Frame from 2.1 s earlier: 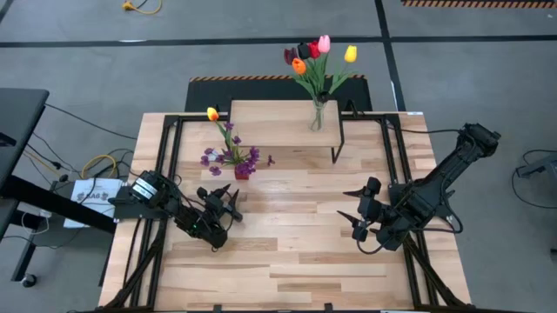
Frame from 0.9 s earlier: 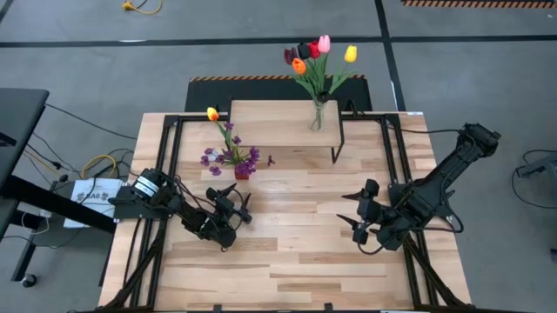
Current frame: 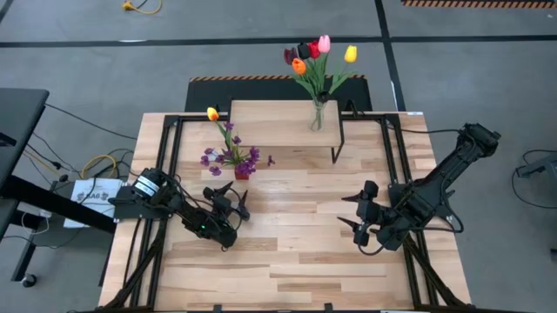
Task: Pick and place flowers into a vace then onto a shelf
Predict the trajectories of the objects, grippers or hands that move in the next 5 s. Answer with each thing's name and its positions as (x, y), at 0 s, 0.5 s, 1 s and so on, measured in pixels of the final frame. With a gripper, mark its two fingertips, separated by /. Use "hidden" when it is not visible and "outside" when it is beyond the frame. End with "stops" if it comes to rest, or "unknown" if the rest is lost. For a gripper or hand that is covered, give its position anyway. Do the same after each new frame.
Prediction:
robot's left gripper: (233, 181)/(247, 190) (236, 176)/(249, 184) (238, 179)/(252, 187) (249, 194)/(261, 203) (261, 201)/(271, 211) (253, 204)/(264, 214) (240, 207)/(252, 218) (234, 210)/(245, 224) (228, 213)/(238, 228) stops
robot's right gripper: (338, 217)/(341, 200) (338, 218)/(342, 201) (338, 219)/(342, 201) (339, 220)/(341, 202) (338, 222)/(340, 204) (337, 224)/(339, 206) (332, 223)/(336, 206) (305, 215)/(311, 202) (278, 194)/(278, 193) (260, 182)/(260, 182) (255, 173)/(255, 173)

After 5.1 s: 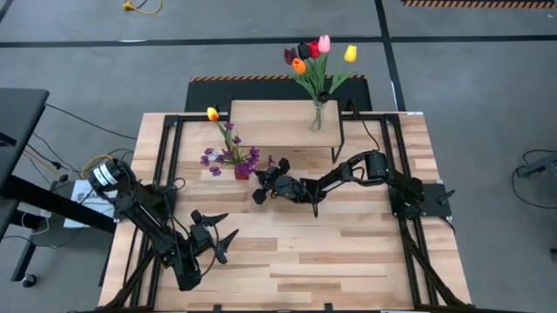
robot's right gripper: (255, 171)/(255, 171) (249, 170)/(249, 170) (246, 172)/(246, 172) (244, 176)/(244, 176) (249, 167)/(249, 167) (246, 168)/(246, 168) (241, 177)/(241, 177) (247, 165)/(247, 165) (243, 165)/(243, 165) stops

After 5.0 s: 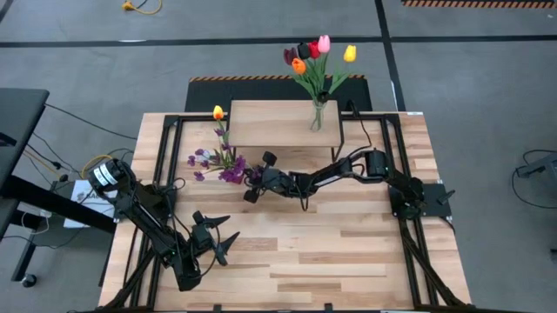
robot's left gripper: (230, 217)/(239, 232) (230, 217)/(239, 232) (230, 217)/(239, 232) (230, 217)/(239, 232) (230, 217)/(239, 232) (230, 218)/(239, 232) (231, 218)/(240, 233) (231, 218)/(240, 233) (233, 222)/(242, 238) (225, 225)/(232, 238) (231, 210)/(238, 219)
robot's right gripper: (243, 169)/(243, 169) (242, 164)/(242, 164) (240, 169)/(240, 169) (238, 175)/(238, 175) (240, 171)/(240, 171) (240, 164)/(240, 164) (235, 166)/(235, 166) (232, 173)/(232, 173) (243, 191)/(243, 191) (266, 198)/(266, 198) (298, 206)/(298, 206)

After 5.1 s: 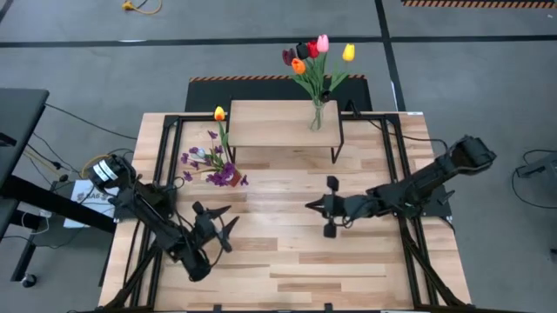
robot's left gripper: (231, 206)/(238, 216) (221, 205)/(229, 215) (216, 183)/(225, 191) (220, 185)/(230, 191) (232, 199)/(240, 208) (232, 201)/(240, 210) (232, 204)/(240, 214) (231, 200)/(241, 210) (230, 200)/(242, 212) stops
robot's right gripper: (304, 205)/(304, 205) (317, 206)/(317, 206) stops

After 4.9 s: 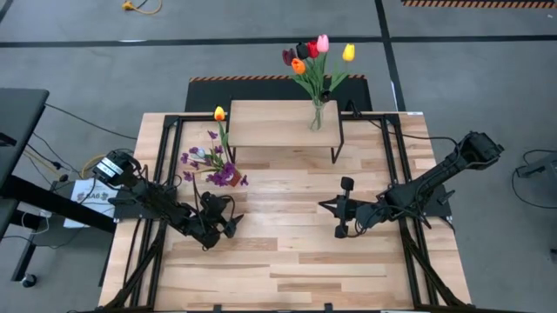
robot's left gripper: (231, 199)/(243, 214) (229, 195)/(242, 210) (226, 197)/(239, 213) (229, 194)/(241, 211) (224, 195)/(237, 212) (214, 187)/(228, 203) (214, 179)/(230, 193) (213, 175)/(230, 187) (219, 182)/(236, 195) (221, 180)/(238, 191) (221, 177)/(238, 186)

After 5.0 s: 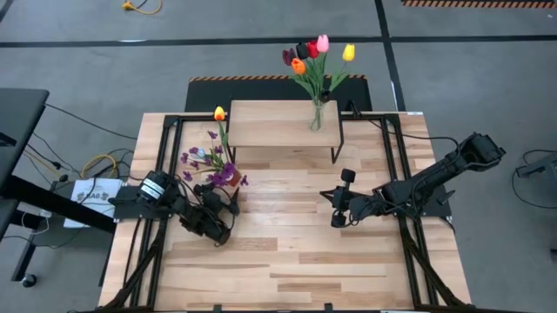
red vase with purple flowers and a yellow-orange tulip: (219, 163) (219, 163) (219, 163) (219, 163) (219, 164) (218, 164) (222, 170) (225, 175) (230, 165) (236, 145) (241, 126)
robot's left gripper: (221, 177)/(238, 186) (220, 175)/(238, 183) (222, 173)/(240, 180) (222, 171)/(240, 178) (223, 171)/(238, 177) (225, 172)/(237, 177) (230, 176)/(241, 181) (237, 179)/(248, 184) (237, 173)/(249, 179) (248, 157)/(261, 163) (249, 138)/(263, 141)
robot's right gripper: (320, 193)/(320, 193) (320, 193)/(320, 193) (320, 193)/(320, 193) (321, 193)/(321, 193) (321, 193)/(321, 193) (321, 193)/(321, 193) (320, 194)/(320, 194) (320, 199)/(320, 199) (322, 206)/(322, 206) (326, 205)/(326, 205) (328, 204)/(328, 204)

